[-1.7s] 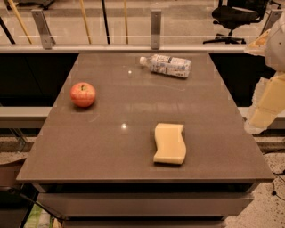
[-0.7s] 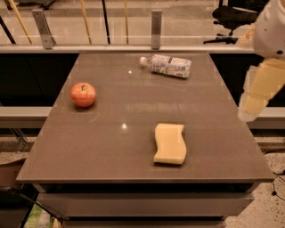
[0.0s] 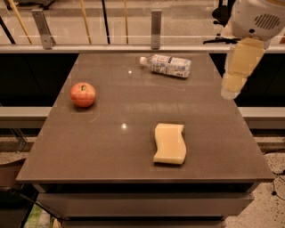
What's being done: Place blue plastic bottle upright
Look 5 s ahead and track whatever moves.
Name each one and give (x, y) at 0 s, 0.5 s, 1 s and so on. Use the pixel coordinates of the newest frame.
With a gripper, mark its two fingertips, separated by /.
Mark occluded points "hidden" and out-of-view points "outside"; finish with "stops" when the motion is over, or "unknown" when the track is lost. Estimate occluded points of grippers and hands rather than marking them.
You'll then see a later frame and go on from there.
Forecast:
robot gripper: (228, 96)/(222, 35) (216, 85)/(215, 31) (209, 80)/(213, 30) (204, 77)/(212, 31) (200, 75)/(208, 32) (196, 72)/(203, 32) (191, 71)/(198, 32) (186, 70)/(193, 33) (179, 70)/(185, 36) (175, 72)/(181, 38) (172, 74)/(178, 40)

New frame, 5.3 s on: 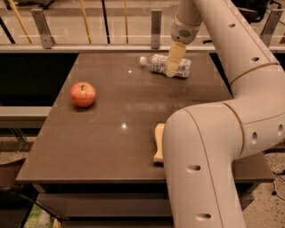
clear plastic water bottle: (167, 66) (167, 66) (167, 66) (167, 66) (167, 66) (166, 66) (165, 65) (162, 67) (159, 68) (157, 67) (157, 67)
robot gripper: (170, 75)/(177, 42) (171, 76)/(178, 43) (171, 76)/(177, 43) (170, 77)/(176, 45) (169, 81)/(175, 49) (167, 84)/(172, 53) (165, 86)/(170, 56) (164, 84)/(169, 59) (163, 81)/(167, 62) (163, 79)/(167, 64) (163, 78)/(167, 63)

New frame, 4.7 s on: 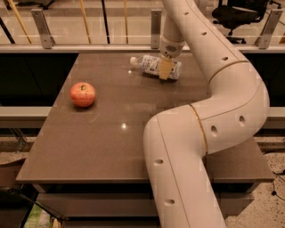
clear plastic water bottle: (157, 67) (157, 67) (161, 64) (168, 60) (175, 56) (174, 50) (174, 44) (174, 40) (175, 37) stops
robot gripper: (163, 79)/(167, 64) (163, 78)/(167, 63) (167, 76)/(171, 61) (172, 73)/(177, 58) (178, 69)/(183, 54) (178, 65)/(182, 48) (178, 61)/(182, 42) (178, 58)/(181, 37) (178, 56)/(180, 36) (177, 55)/(179, 34) (175, 57)/(178, 36)

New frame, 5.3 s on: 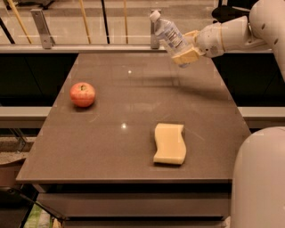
clear plastic water bottle: (172, 40) (171, 44) (170, 46) (170, 45) (171, 45) (172, 47) (173, 49) (175, 52) (177, 54) stops
robot gripper: (174, 60)/(176, 39) (171, 64)/(174, 44) (170, 66)/(173, 46) (169, 66)/(172, 46) (168, 66)/(172, 46) (169, 68)/(173, 48) (170, 70)/(174, 50) (170, 72)/(174, 54) (171, 73)/(176, 56) stops

